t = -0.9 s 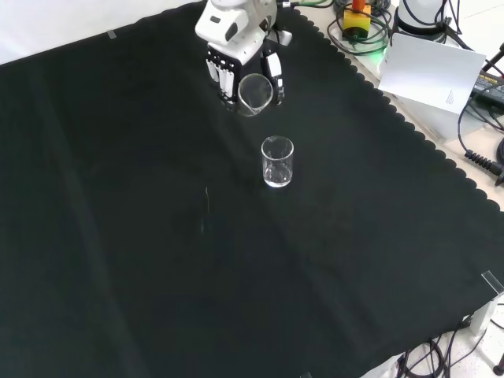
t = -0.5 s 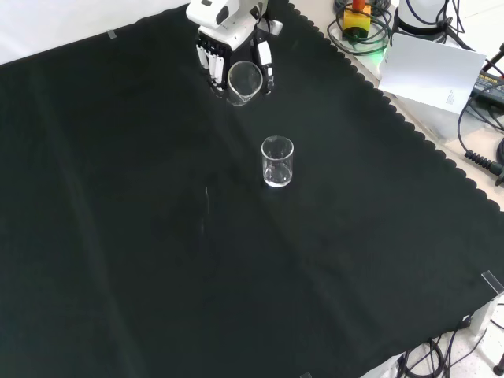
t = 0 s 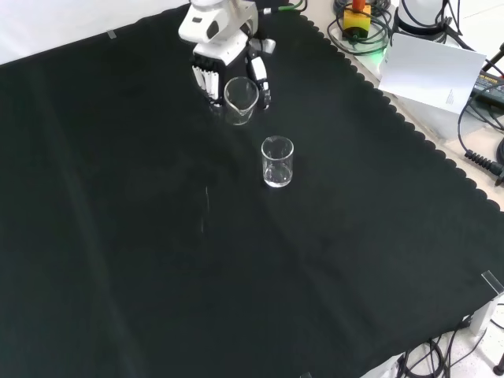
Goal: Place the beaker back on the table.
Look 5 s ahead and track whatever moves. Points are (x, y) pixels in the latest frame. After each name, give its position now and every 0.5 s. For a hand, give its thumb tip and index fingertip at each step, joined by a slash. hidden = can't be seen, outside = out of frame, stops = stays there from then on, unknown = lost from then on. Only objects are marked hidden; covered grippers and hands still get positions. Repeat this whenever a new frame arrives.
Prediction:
clear glass beaker: (240, 101) (229, 115) (227, 131) (223, 139) (218, 146) (216, 152) (215, 154) stops
five-fingered robot hand: (265, 107)/(218, 112) (254, 119)/(207, 124) (252, 133)/(205, 140) (248, 141)/(202, 148) (243, 148)/(198, 155) (241, 153)/(196, 160) (239, 156)/(194, 163) stops

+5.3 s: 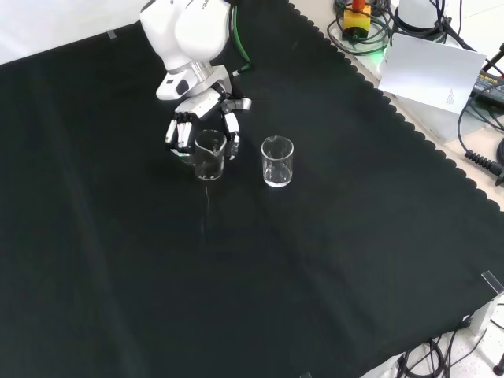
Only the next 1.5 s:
five-fingered robot hand: (231, 158)/(189, 161) (230, 154)/(185, 160) (231, 141)/(178, 145) (233, 128)/(175, 128)

